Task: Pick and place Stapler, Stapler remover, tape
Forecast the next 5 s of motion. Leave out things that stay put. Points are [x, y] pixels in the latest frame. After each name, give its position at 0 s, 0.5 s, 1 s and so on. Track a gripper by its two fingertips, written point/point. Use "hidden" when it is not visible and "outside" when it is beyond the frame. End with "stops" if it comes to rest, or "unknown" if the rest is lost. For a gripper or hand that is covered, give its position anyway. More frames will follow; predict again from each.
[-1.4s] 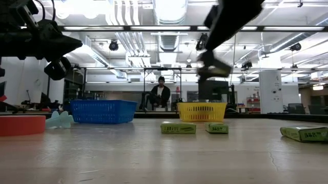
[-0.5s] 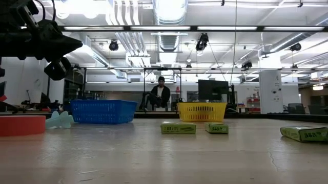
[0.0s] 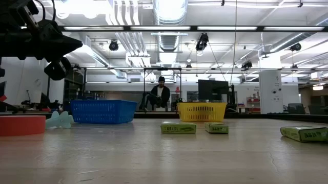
green staple box: [305, 134] [305, 134] [305, 134] [305, 134] [305, 134] [305, 134] [305, 134] [305, 134] [305, 134] [305, 134] [297, 133]
robot's right gripper: outside outside outside outside/[293, 12] outside/[248, 8] [213, 10]/[213, 18] [261, 39]/[248, 57] [277, 64]/[256, 81] [305, 101]/[274, 109] [321, 130]/[283, 130] [321, 138]/[282, 133]

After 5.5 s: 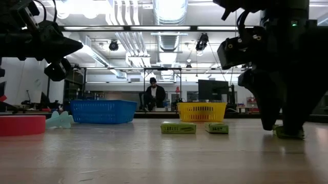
green staple box: [289, 132] [261, 128] [237, 127] [228, 126] [228, 126] [228, 126] [228, 126] [228, 126] [228, 126] [228, 126] [231, 128]
robot's right gripper: [293, 133]/[271, 129] [271, 130]/[256, 125] [225, 119]/[216, 119] [223, 115]/[211, 116] [227, 106]/[210, 108] [244, 109]/[226, 110] [243, 91]/[226, 97] [246, 90]/[228, 96] [246, 90]/[229, 96] [261, 79]/[241, 90] [236, 113]/[231, 116]

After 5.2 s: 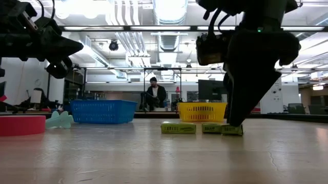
green staple box: [232, 130] [234, 130] [235, 129] [236, 129] [213, 99] [164, 43] [157, 37] [154, 37] [152, 39] [150, 42] [137, 56]
robot's left gripper: [81, 47]/[80, 46] [81, 47]/[80, 45] [81, 46]/[80, 44] [83, 47]/[82, 45] [84, 27]/[83, 24] [95, 37]/[90, 20] [114, 34]/[113, 14] [139, 36]/[142, 15] [153, 37]/[156, 15] [155, 27]/[156, 22] [148, 46]/[149, 42]
robot's right gripper: [234, 124]/[231, 124] [240, 136]/[233, 130] [244, 137]/[228, 129] [241, 134]/[230, 130] [223, 103]/[211, 105] [163, 46]/[160, 46] [152, 39]/[151, 37] [152, 39]/[152, 35] [151, 40]/[152, 35] [149, 39]/[151, 34] [160, 49]/[161, 43]

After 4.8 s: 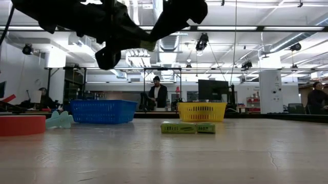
green staple box: [149, 44] [119, 75] [107, 89] hidden hidden hidden hidden hidden hidden hidden hidden
robot's left gripper: [153, 31]/[154, 27] [124, 67]/[126, 65] [110, 84]/[113, 83] [110, 80]/[121, 73] [123, 20]/outside outside [83, 46]/[69, 22] [71, 86]/[56, 74] stops
robot's right gripper: [151, 41]/[153, 36] [172, 58]/[172, 51] [173, 57]/[173, 51] [183, 62]/[182, 61] [215, 105]/[208, 100] [210, 119]/[204, 114] [207, 126]/[203, 122] [205, 126]/[201, 122] [205, 126]/[201, 122] [205, 126]/[201, 122] [209, 130]/[204, 125]

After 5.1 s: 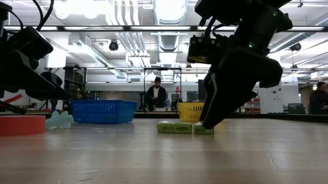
green staple box: [203, 128] [211, 130] [210, 129] [210, 129] [206, 125] [198, 116] [181, 92] [160, 63] [147, 44] [135, 26] [135, 29]
robot's left gripper: [71, 88]/[56, 76] [71, 88]/[56, 76] [71, 88]/[56, 76] [71, 88]/[56, 77] [71, 88]/[56, 77] [71, 88]/[56, 77] [69, 95]/[45, 103] [83, 34]/[65, 20] outside [117, 20]/outside [137, 27]/[141, 3]
robot's right gripper: [210, 130]/[204, 125] [213, 130]/[205, 126] [214, 134]/[206, 128] [214, 134]/[209, 130] [213, 133]/[207, 129] [207, 124]/[201, 122] [184, 94]/[180, 96] [165, 65]/[163, 67] [150, 48]/[150, 44] [138, 32]/[141, 26] [137, 33]/[140, 26]

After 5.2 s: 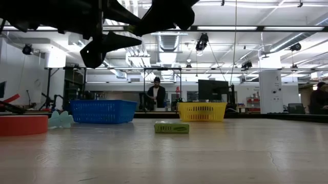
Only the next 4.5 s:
green staple box: [135, 30] [120, 54] [107, 80] [104, 96] hidden hidden hidden hidden hidden hidden
robot's left gripper: [143, 31]/[146, 12] [140, 33]/[140, 29] [109, 80]/[111, 78] [107, 82]/[117, 71] [111, 53]/[112, 42] [87, 26]/[86, 25] outside outside [62, 1]/outside [62, 3]/[60, 1]
robot's right gripper: [137, 33]/[140, 26] [135, 34]/[140, 29] [152, 55]/[156, 47] [153, 57]/[156, 52] [171, 75]/[171, 73] [179, 84]/[178, 83] [182, 104]/[180, 103] [181, 116]/[179, 114] [165, 143]/[164, 136] [165, 139]/[164, 132]

